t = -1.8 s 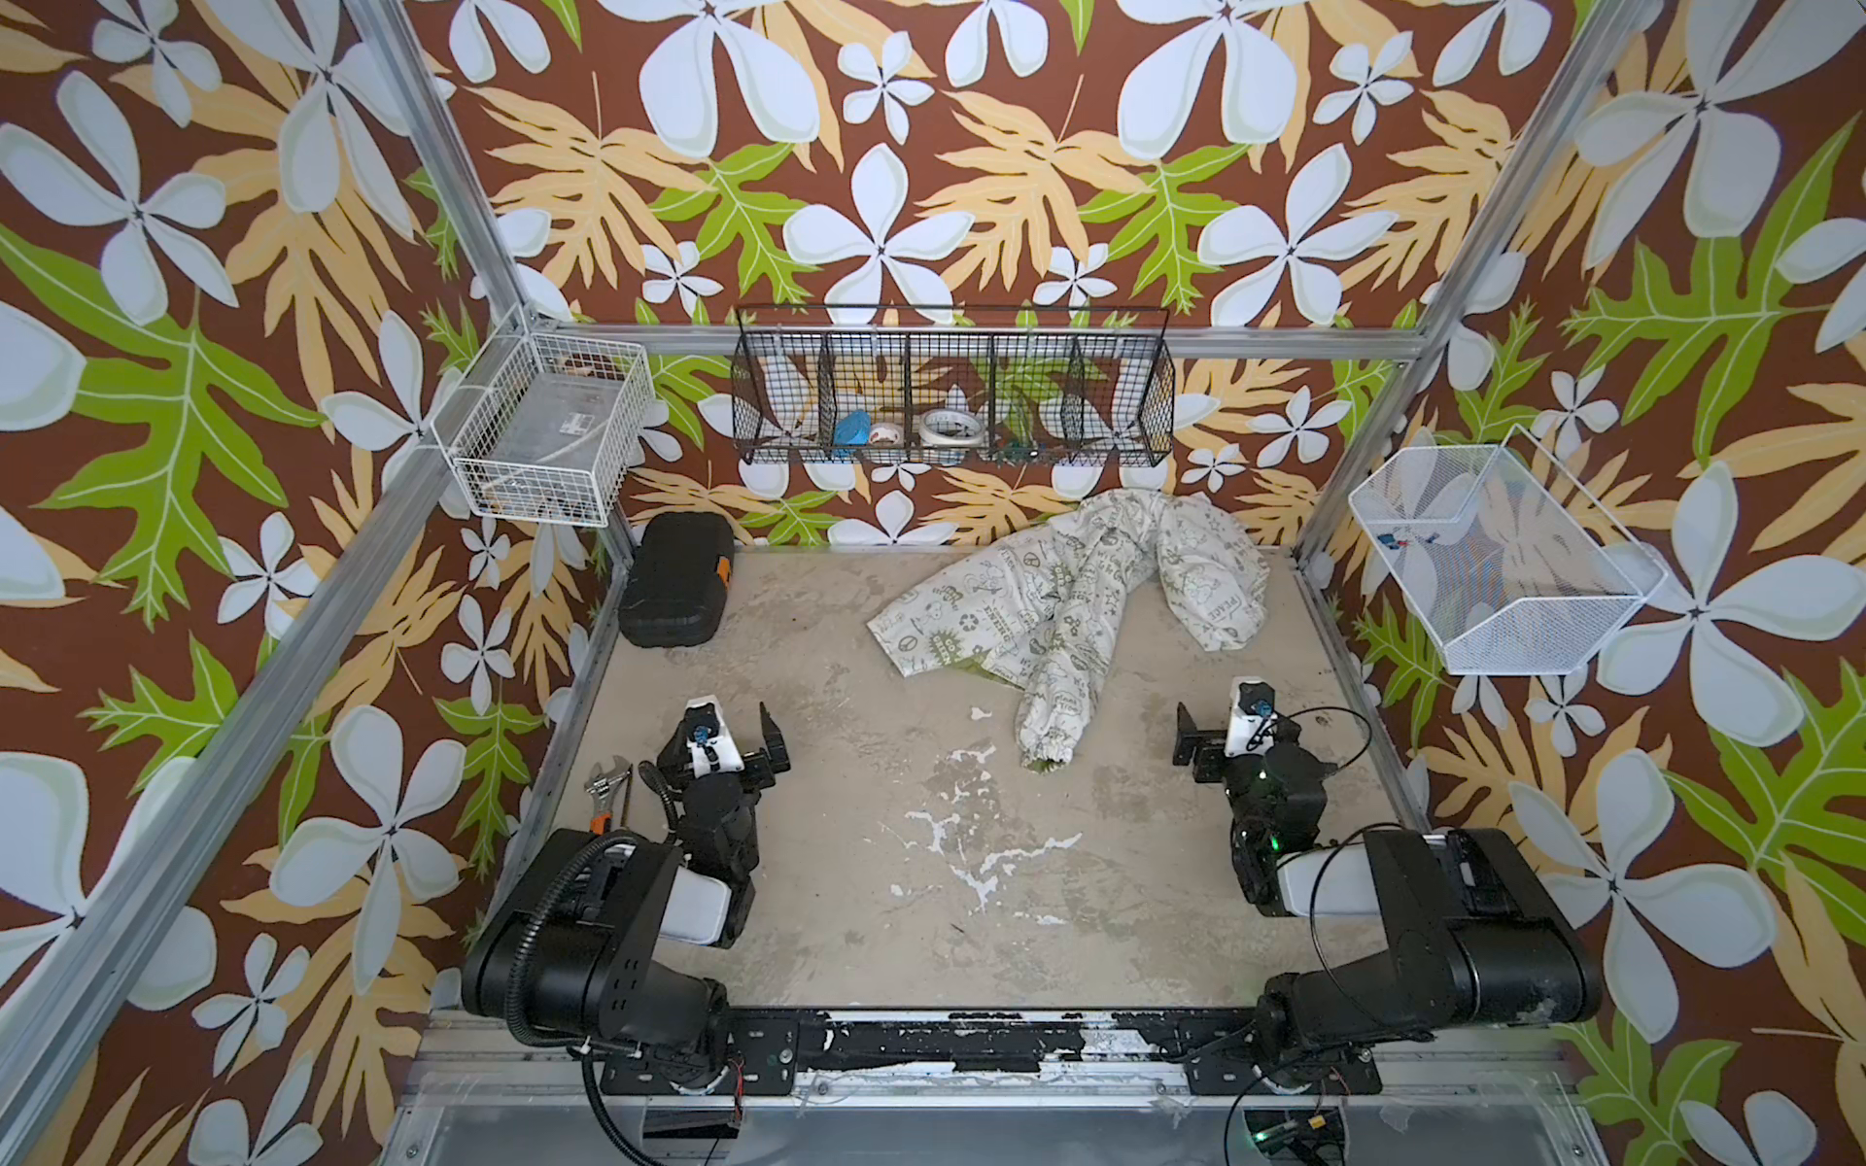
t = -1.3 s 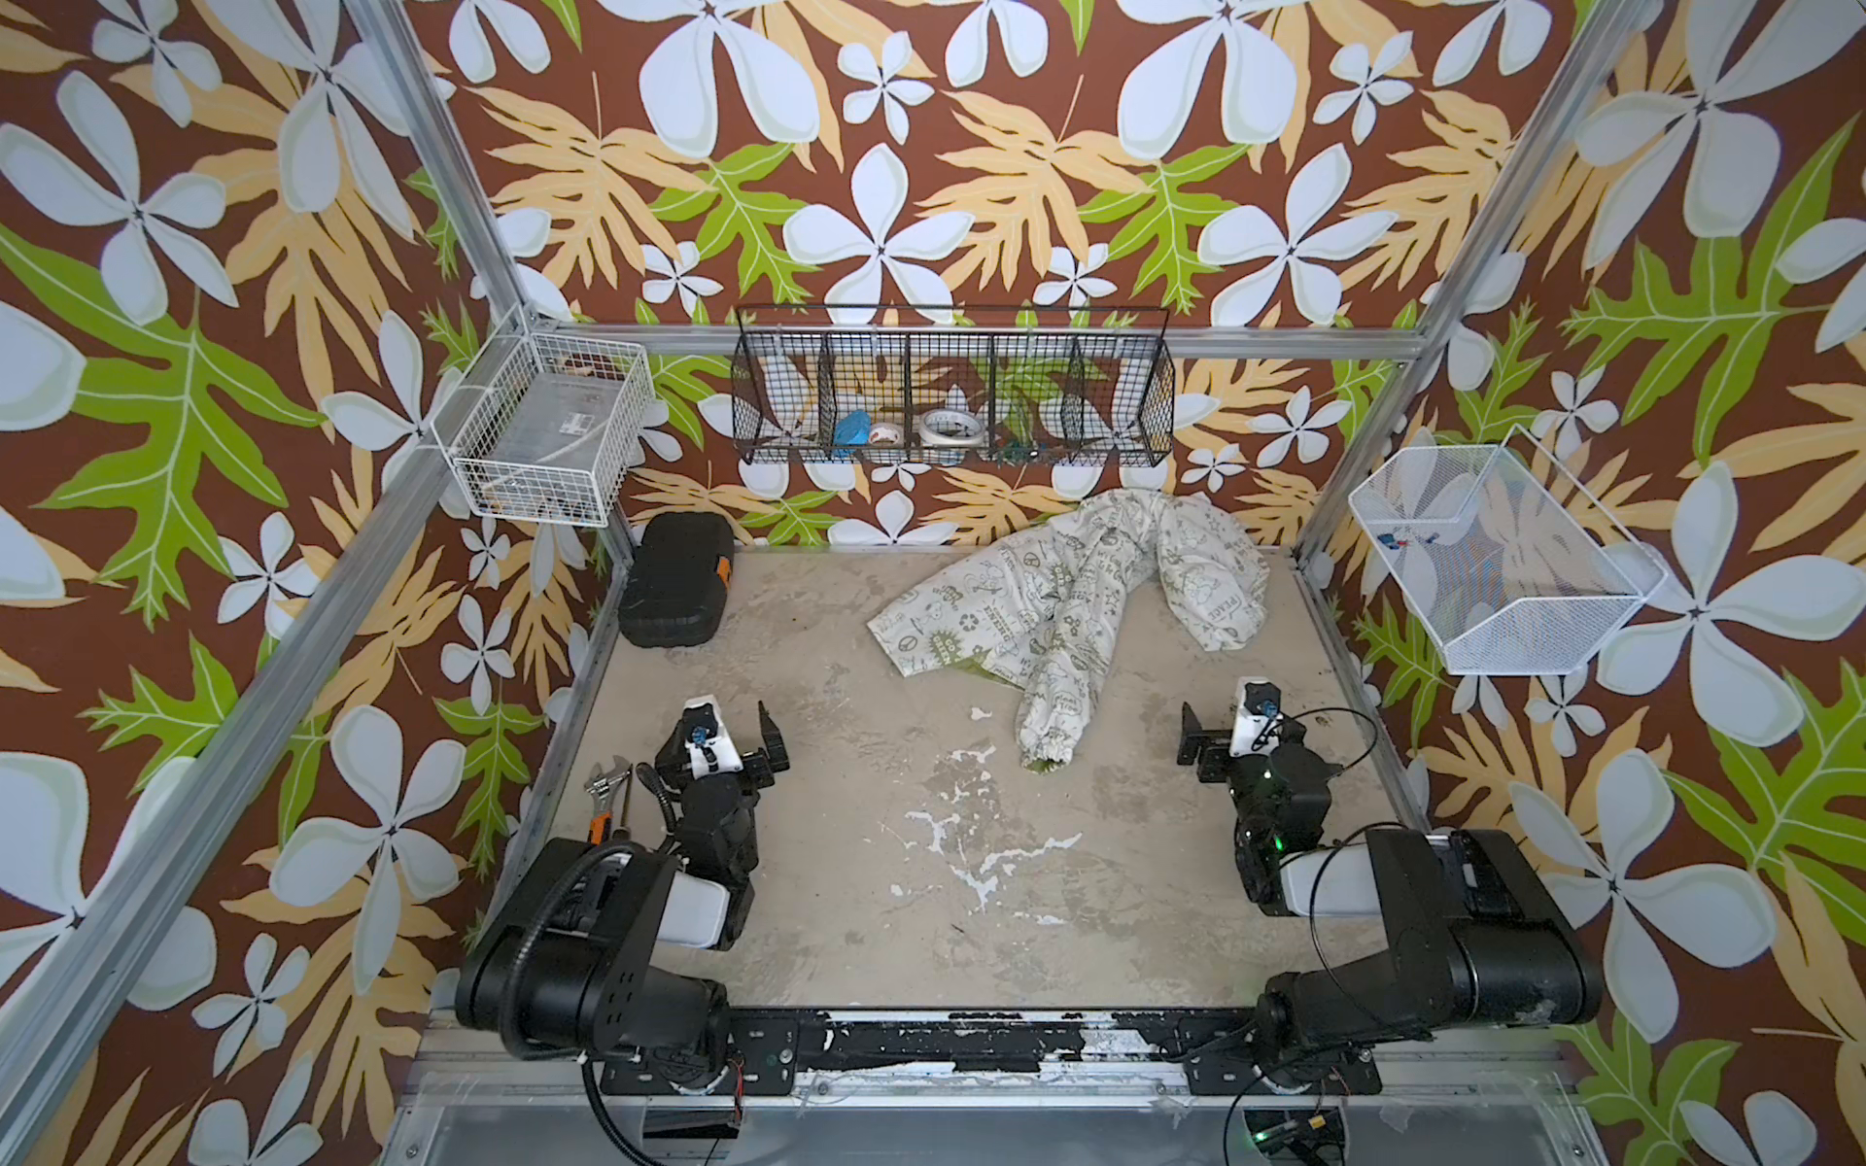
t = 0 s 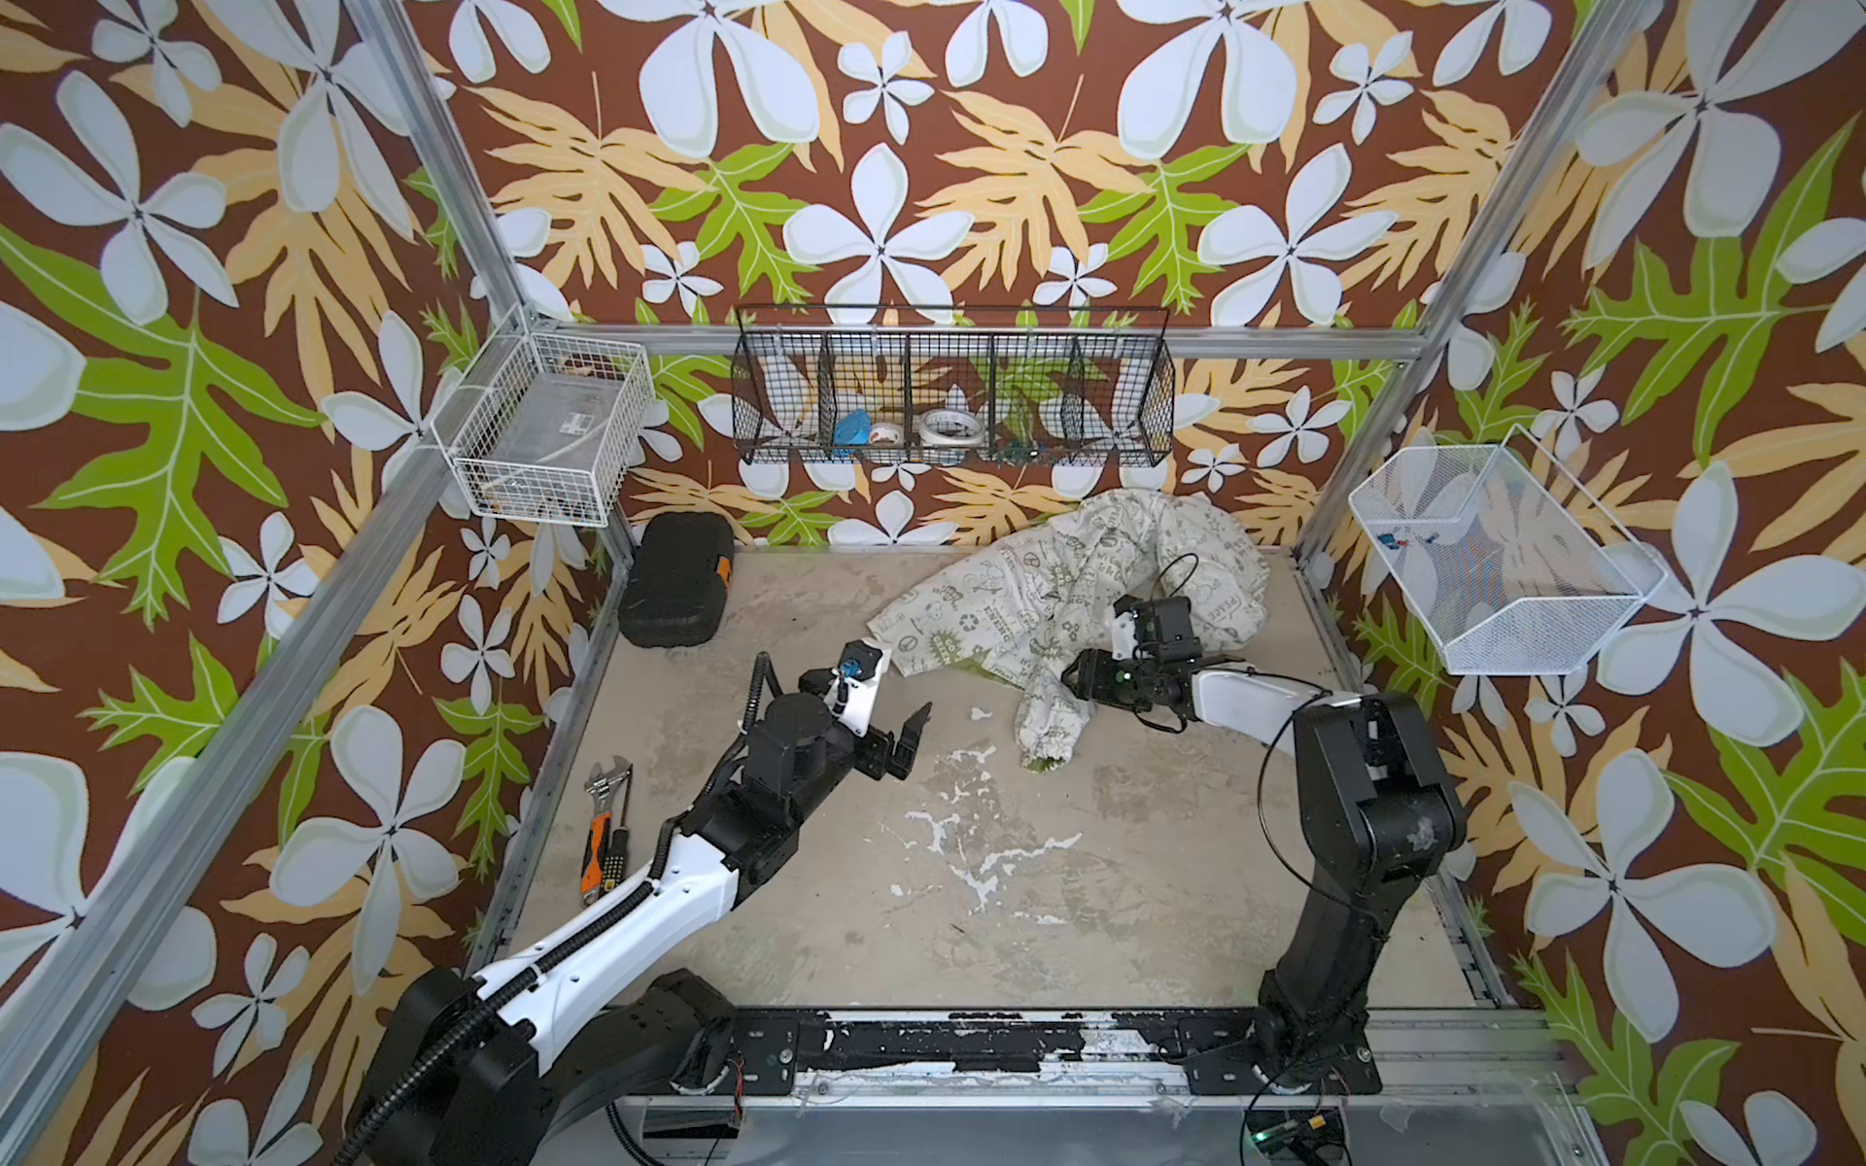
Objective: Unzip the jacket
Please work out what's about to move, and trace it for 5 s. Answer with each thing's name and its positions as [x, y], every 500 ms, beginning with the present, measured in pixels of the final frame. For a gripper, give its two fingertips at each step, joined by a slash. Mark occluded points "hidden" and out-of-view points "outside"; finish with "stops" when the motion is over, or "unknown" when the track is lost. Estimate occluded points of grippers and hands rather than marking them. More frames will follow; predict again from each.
white jacket with green print: [1073, 595] [1062, 607] [1038, 620] [1021, 630] [1018, 635] [1018, 635] [1018, 632] [1037, 623] [1044, 625] [1031, 623] [1045, 606]
robot's left gripper: [857, 670]/[928, 706] [921, 699]/[983, 745] [988, 703]/[1049, 756] [994, 672]/[1058, 708] [976, 736]/[1043, 788] [1003, 724]/[1082, 763] [1011, 683]/[1026, 686] [923, 541]/[928, 541] [896, 452]/[902, 454] [844, 479]/[850, 480] [696, 393]/[704, 392]
robot's right gripper: [1064, 677]/[1094, 685] [1036, 655]/[1037, 655] [1019, 630]/[1020, 631] [1016, 630]/[1018, 630] [1022, 635]/[1024, 636] [1033, 623]/[1035, 624] [1034, 624]/[1034, 625] [1132, 636]/[1185, 664] [1158, 742]/[1202, 791] [1170, 735]/[1172, 737] [1421, 453]/[1423, 455]

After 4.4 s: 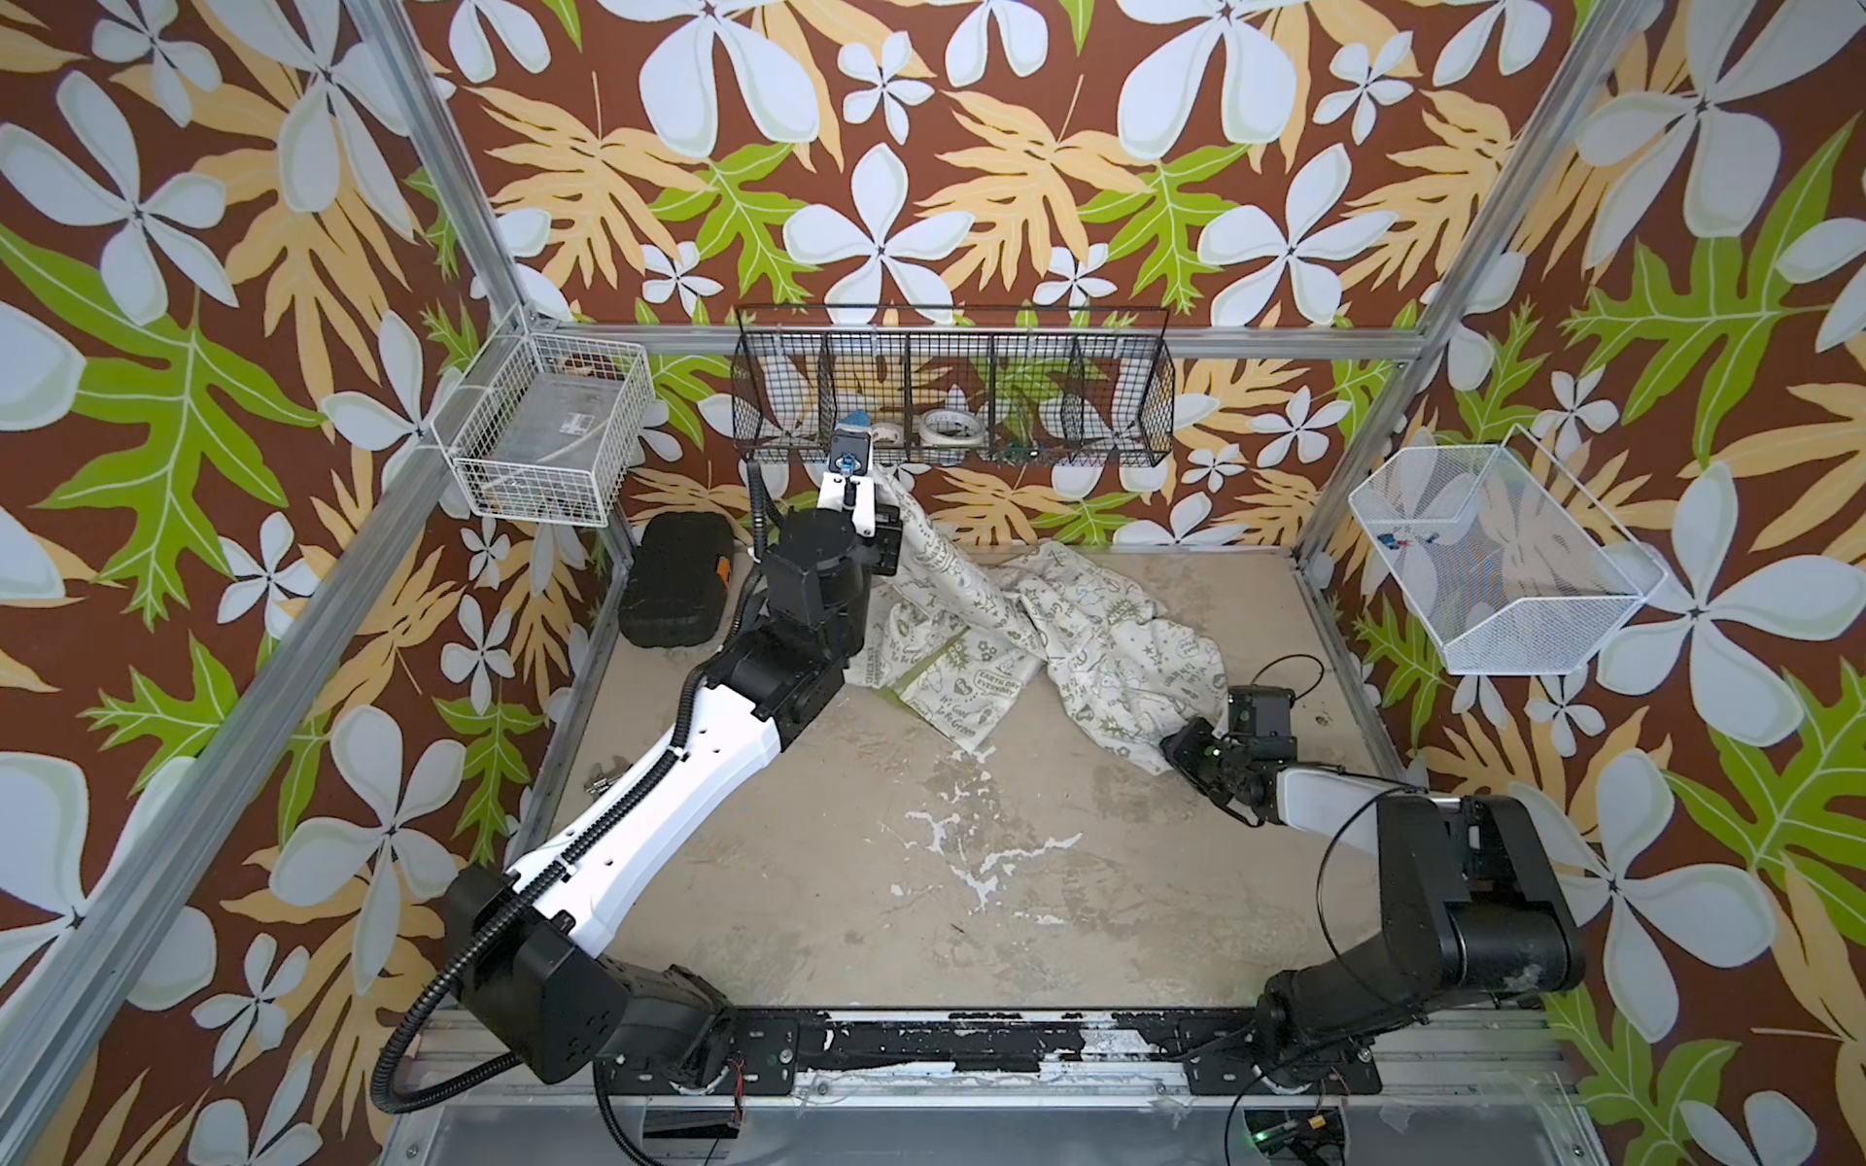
white jacket with green print: [1032, 630] [1026, 583] [1165, 754] [1150, 848] [1054, 753] [1039, 691] stops
robot's left gripper: [851, 475]/[857, 476] [719, 405]/[727, 405] [542, 373]/[553, 374] [784, 594]/[789, 595] [731, 607]/[735, 606] [687, 633]/[764, 623] [767, 652]/[837, 649] [835, 747]/[885, 744] [851, 794]/[882, 790] [839, 807]/[894, 796] [900, 805]/[905, 804]
robot's right gripper: [1163, 742]/[1176, 755] [1341, 476]/[1343, 477] outside [1282, 459]/[1284, 459] [1098, 484]/[1100, 484] [1075, 495]/[1126, 499] [1123, 602]/[1175, 618] [1147, 768]/[1168, 777] [1159, 800]/[1188, 812] [1170, 827]/[1210, 853] [1202, 805]/[1205, 807]

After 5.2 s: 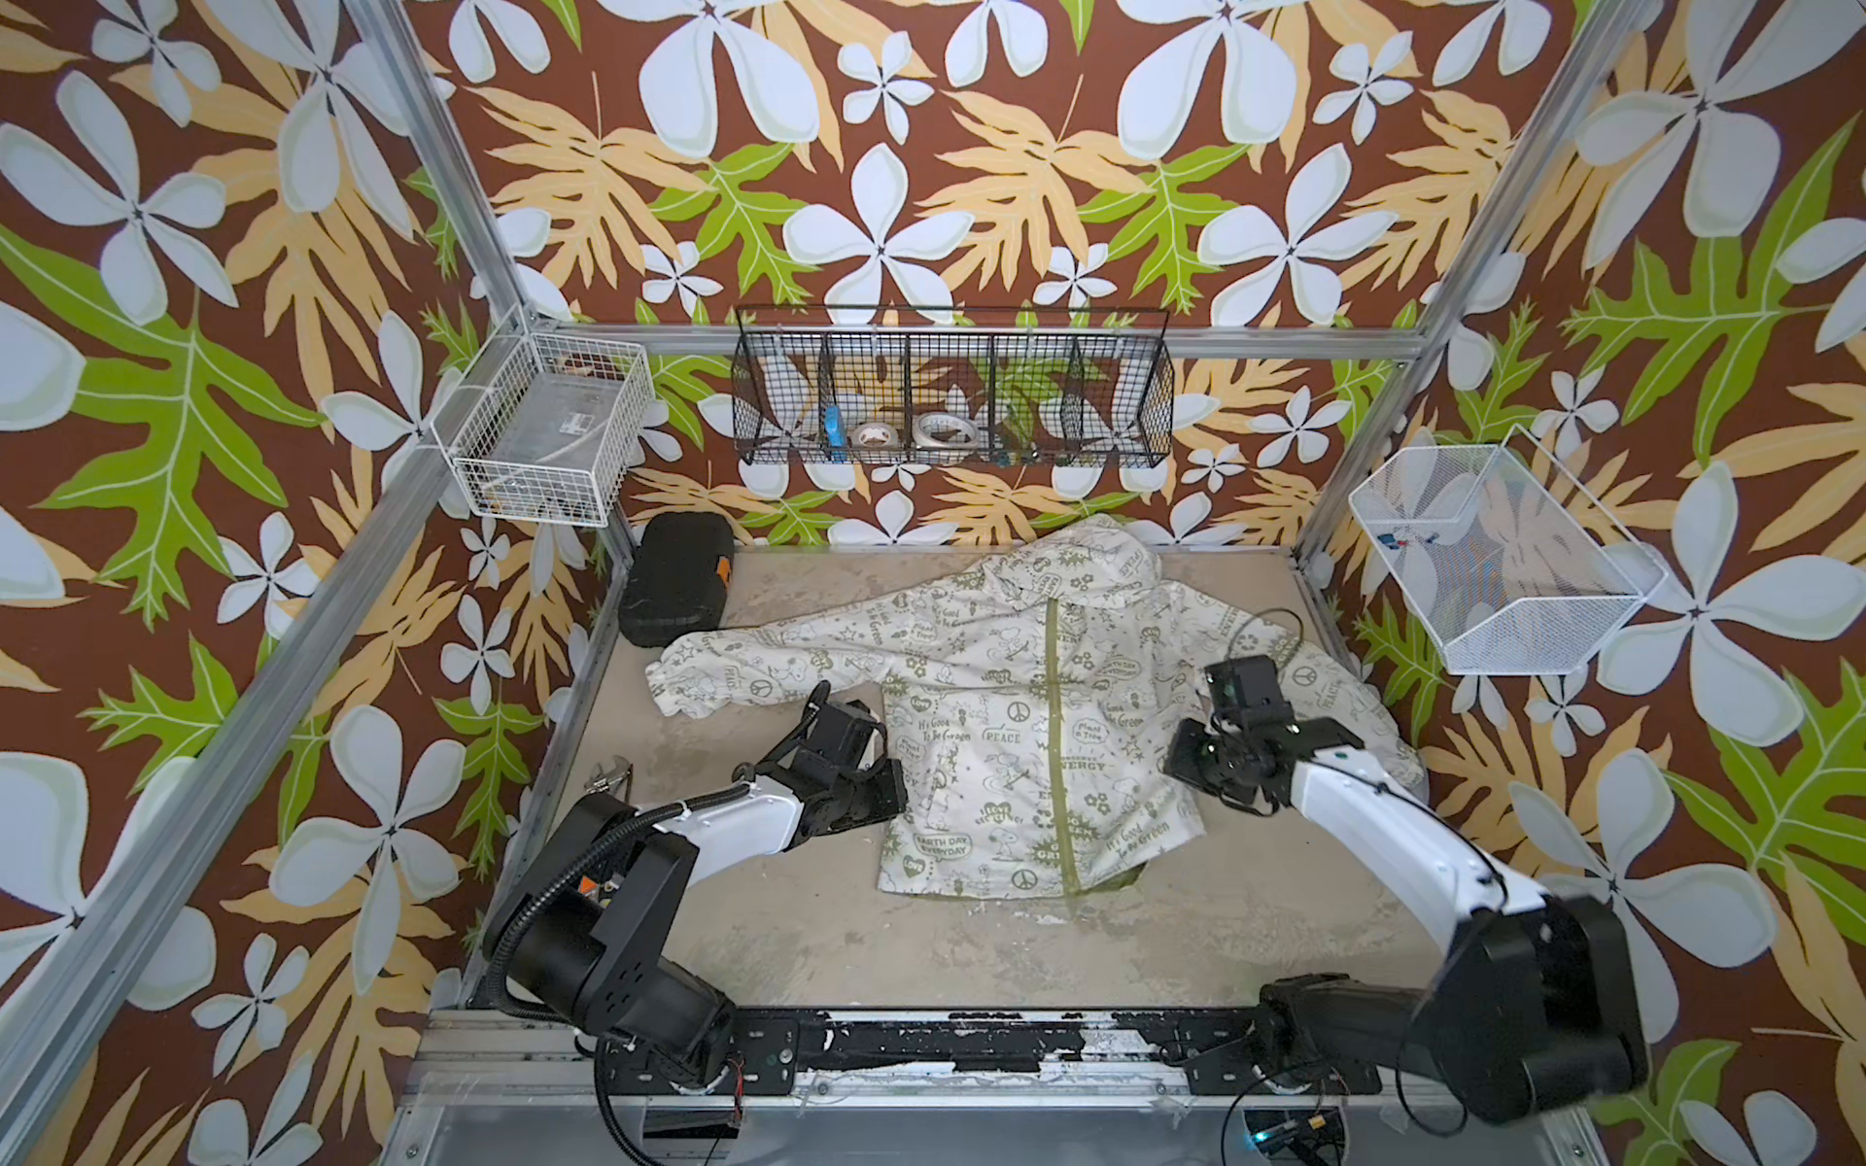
white jacket with green print: [1038, 697] [1030, 696] [1032, 706] [1029, 718] [1023, 778] [1023, 778] [1023, 778] [1023, 772] stops
robot's left gripper: [903, 798]/[907, 797] [877, 769]/[880, 769] [878, 781]/[881, 780] [872, 805]/[874, 804] [847, 813]/[903, 802] [899, 678]/[955, 685] [948, 686]/[985, 694] [954, 728]/[974, 731] [949, 673]/[1012, 689] [994, 592]/[1046, 613] [873, 570]/[911, 564]
robot's right gripper: [1179, 765]/[1181, 766] [1090, 688]/[1143, 698] [1167, 809]/[1229, 840] [1152, 860]/[1156, 861] [1139, 798]/[1197, 829] [1110, 625]/[1131, 634] [1121, 643]/[1146, 658] [1089, 592]/[1101, 601] [1053, 522]/[1072, 542] [1092, 560]/[1117, 574] [1105, 630]/[1125, 640]

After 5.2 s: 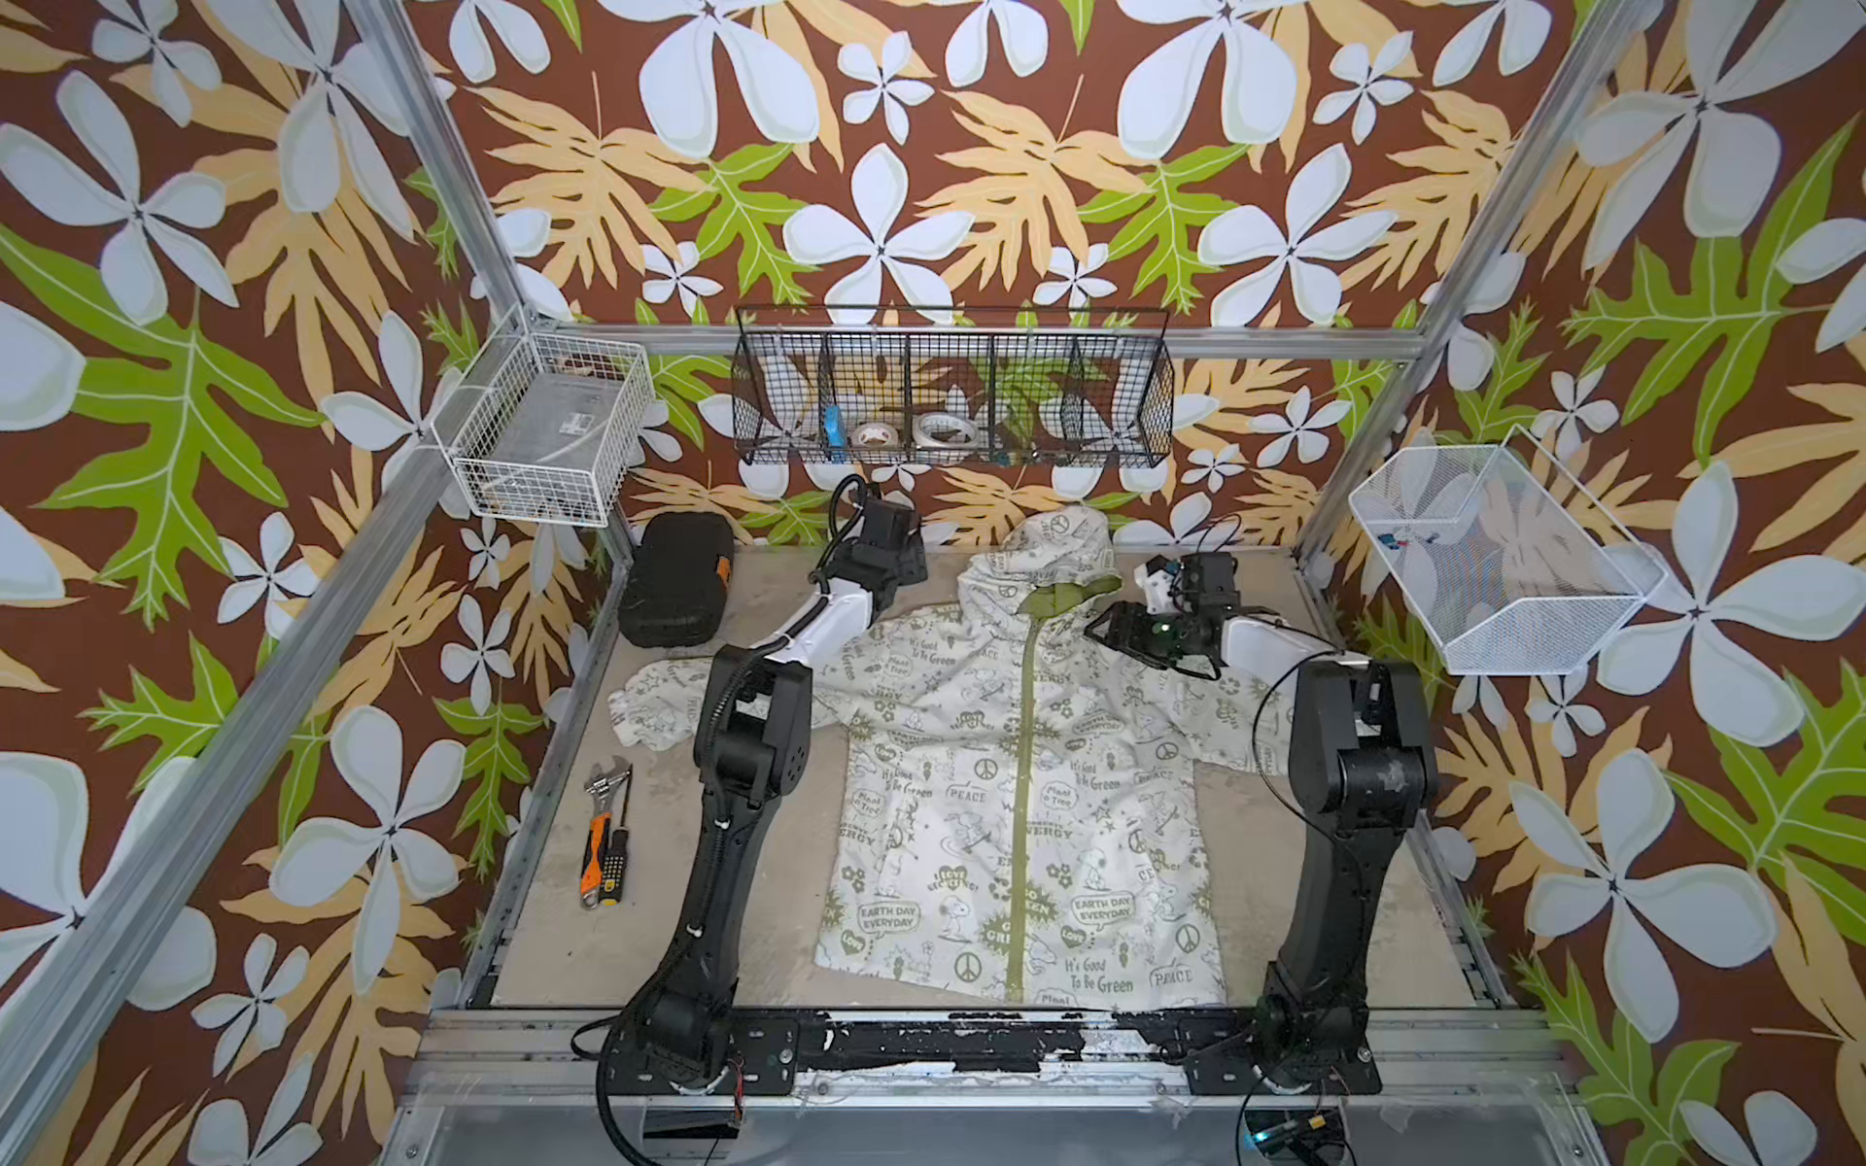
robot's left gripper: [864, 559]/[911, 551] [908, 596]/[955, 611] [924, 637]/[927, 638] [941, 569]/[985, 580] [976, 641]/[1017, 635] [997, 639]/[1031, 629] [1014, 635]/[1015, 635] [1001, 605]/[1021, 602] [914, 577]/[974, 587] [954, 574]/[986, 620] [972, 601]/[982, 649]
robot's right gripper: [1086, 631]/[1116, 644] [1062, 627]/[1087, 638] [1055, 640]/[1067, 644] [1058, 623]/[1090, 632] [1074, 637]/[1109, 644] [1076, 645]/[1107, 652] [1078, 652]/[1099, 658] [1053, 624]/[1087, 637] [1038, 621]/[1053, 626] [1027, 608]/[1028, 608] [1050, 625]/[1051, 624]

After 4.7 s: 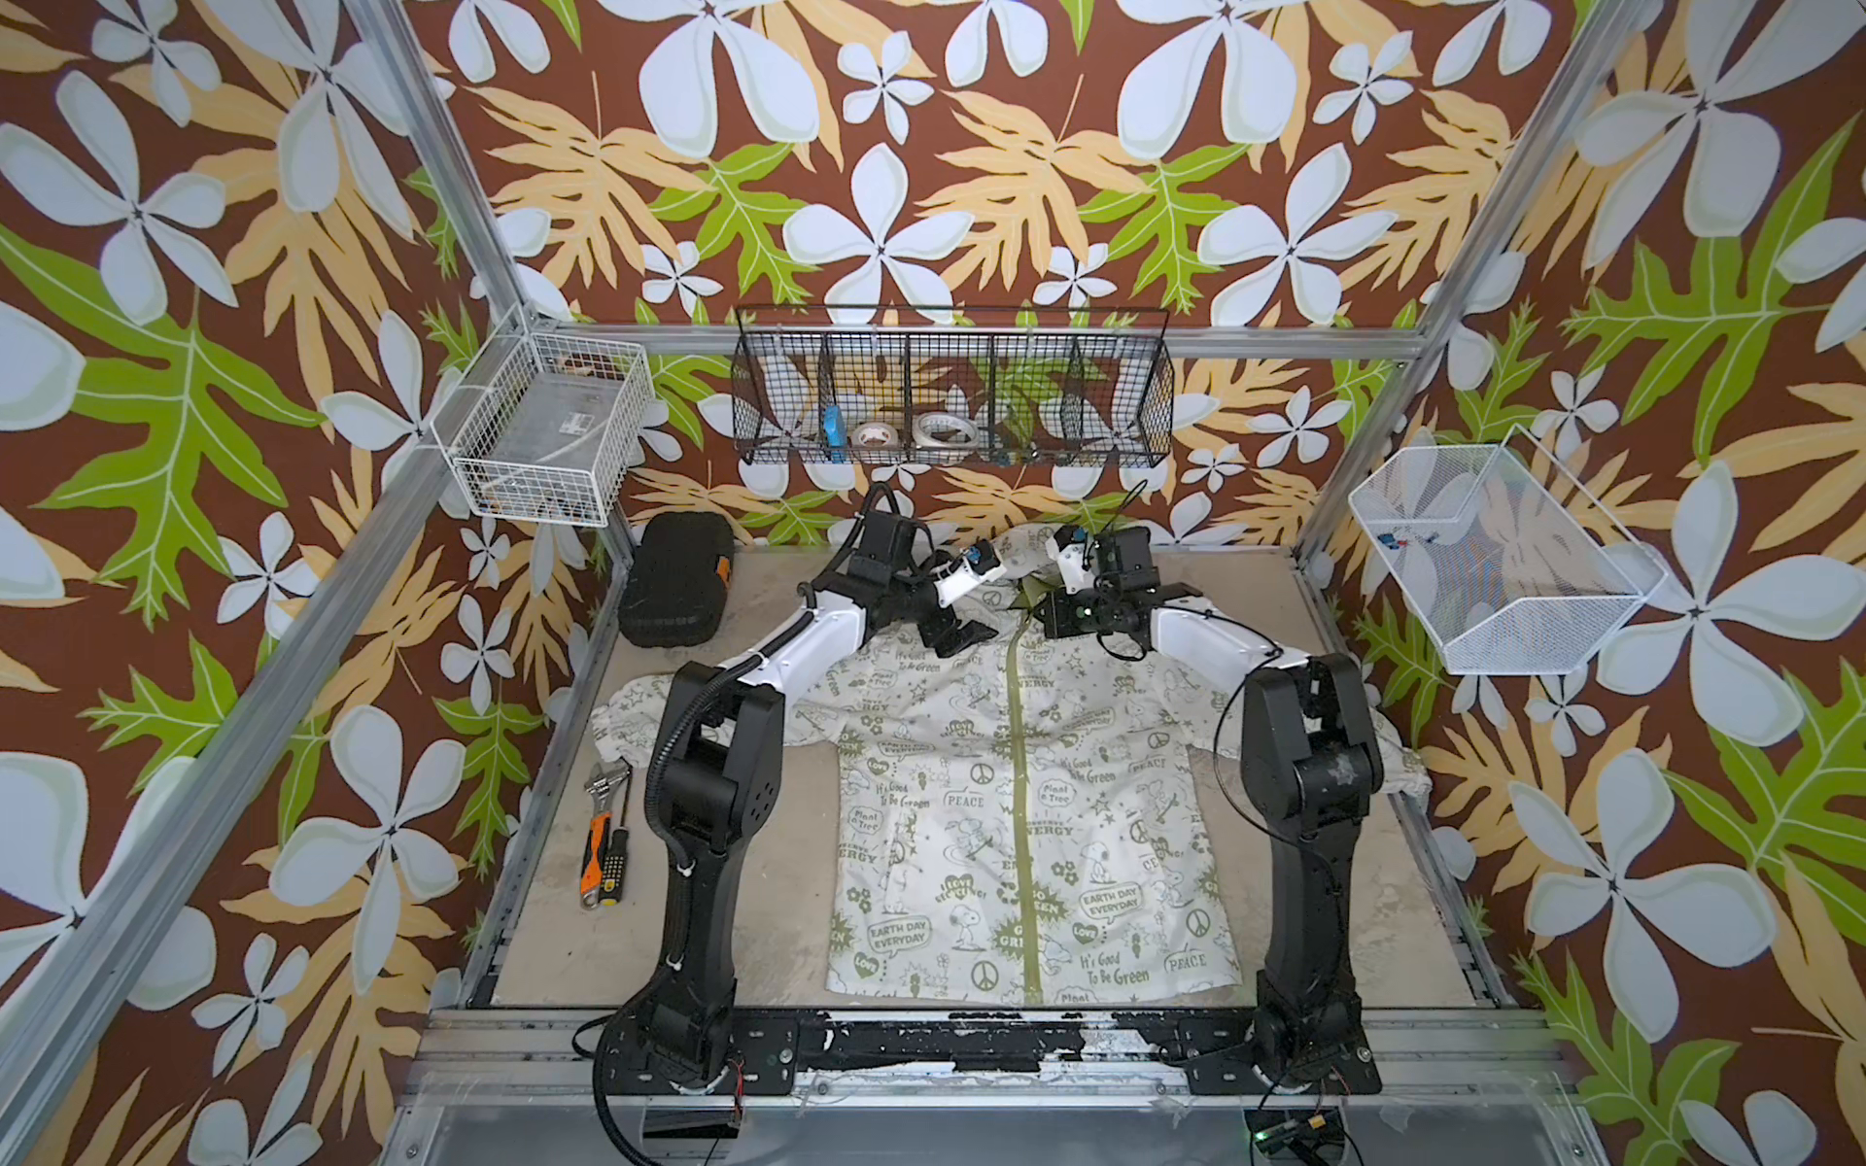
robot's left gripper: [976, 583]/[996, 633] [977, 599]/[983, 648] [1007, 609]/[1005, 654] [1003, 629]/[1002, 642] stops
robot's right gripper: [1035, 613]/[1036, 613] [1049, 618]/[1050, 618] [1030, 620]/[1030, 619] [1026, 622]/[1026, 621] [1034, 607]/[1052, 594] [1045, 644]/[1058, 635] [1014, 670]/[1018, 661] [1028, 657]/[1040, 645] [1005, 690]/[1011, 679] [998, 660]/[1002, 648] [1006, 655]/[1005, 644]

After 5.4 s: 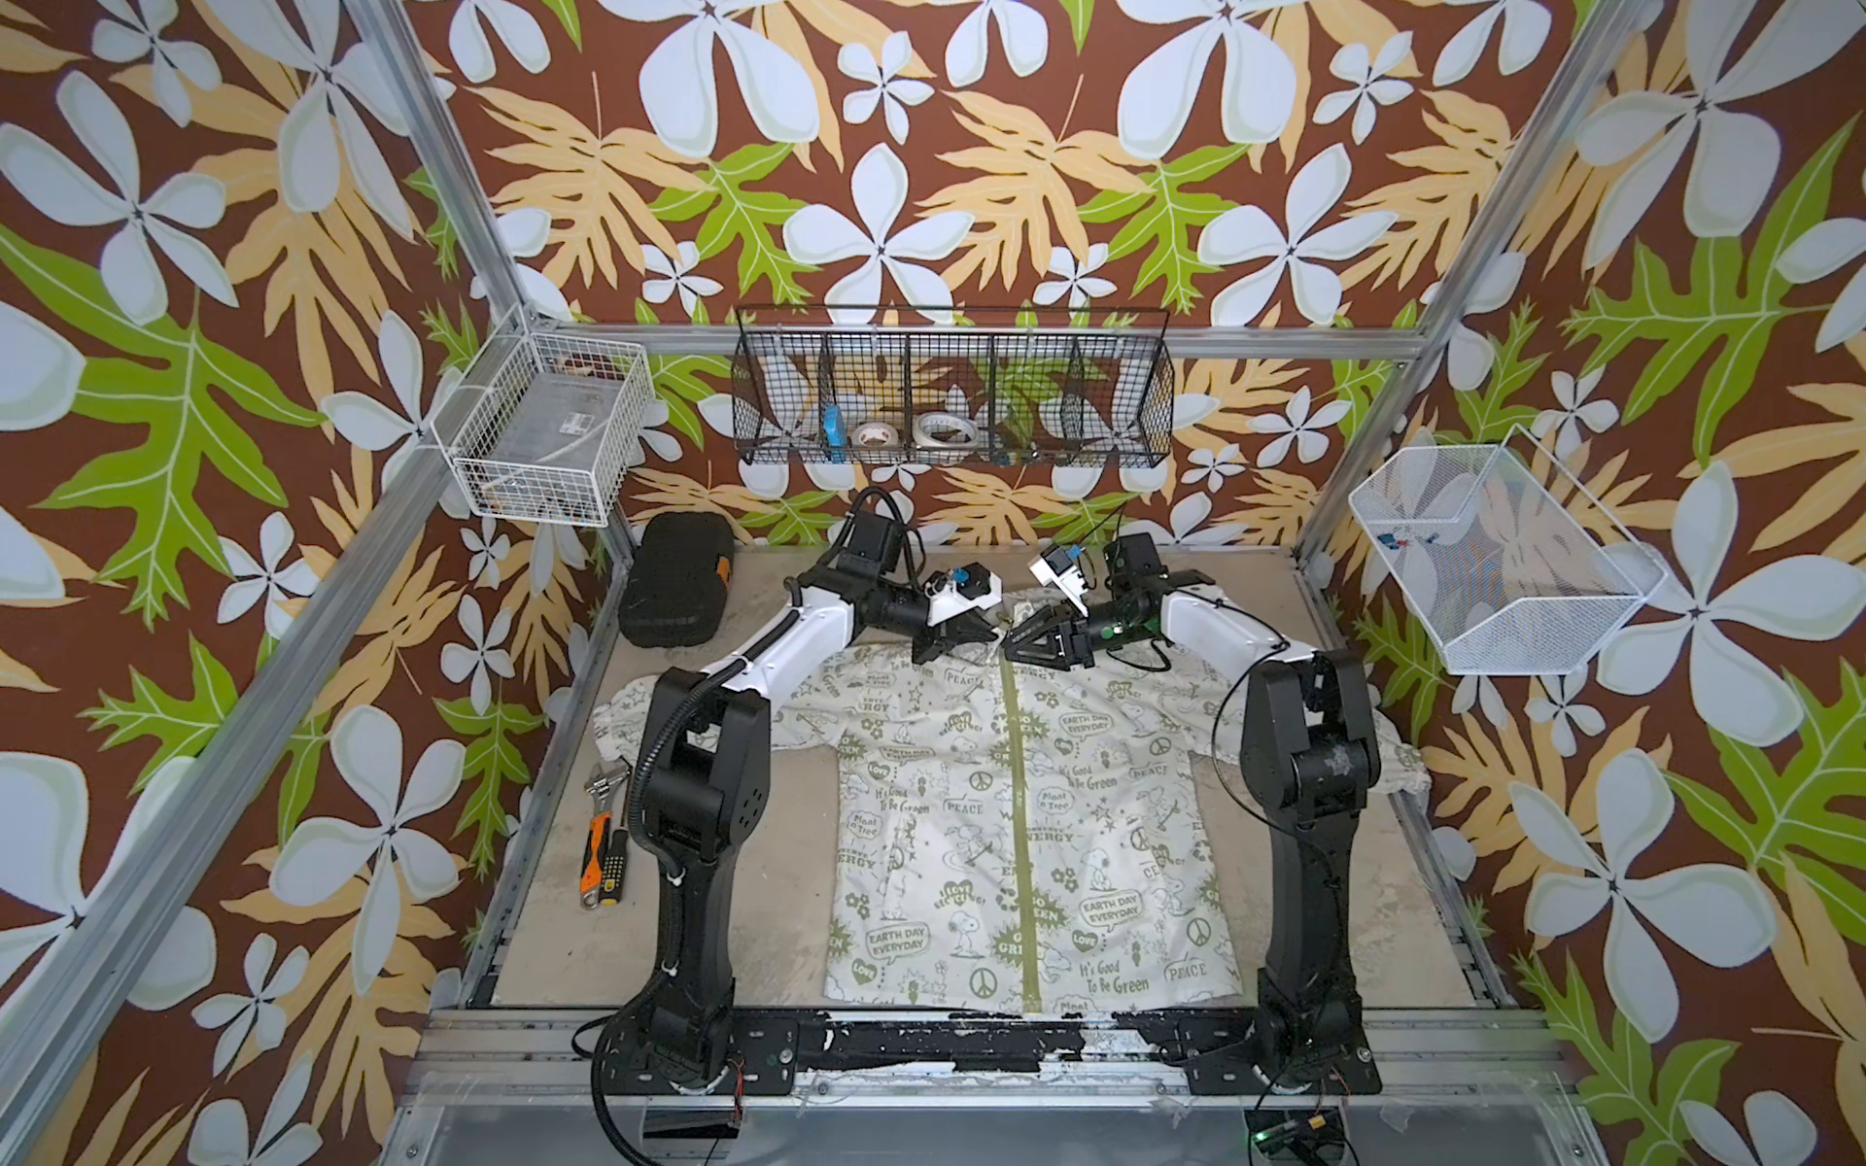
robot's left gripper: [998, 635]/[998, 637] [998, 634]/[998, 636] [998, 634]/[998, 636] [997, 624]/[997, 627] [992, 599]/[993, 602] [985, 562]/[987, 564] [979, 554]/[981, 557] [966, 555]/[968, 557] [960, 554]/[961, 556] stops
robot's right gripper: [1006, 654]/[1002, 644] [1009, 643]/[1005, 633] [1010, 638]/[1008, 632] [999, 641]/[999, 641] [995, 642]/[996, 642] [1015, 678]/[1016, 678] [1004, 713]/[1004, 712] [1003, 798]/[1003, 798] [1001, 873]/[1002, 874] [1031, 949]/[1032, 949] [1049, 974]/[1050, 974]

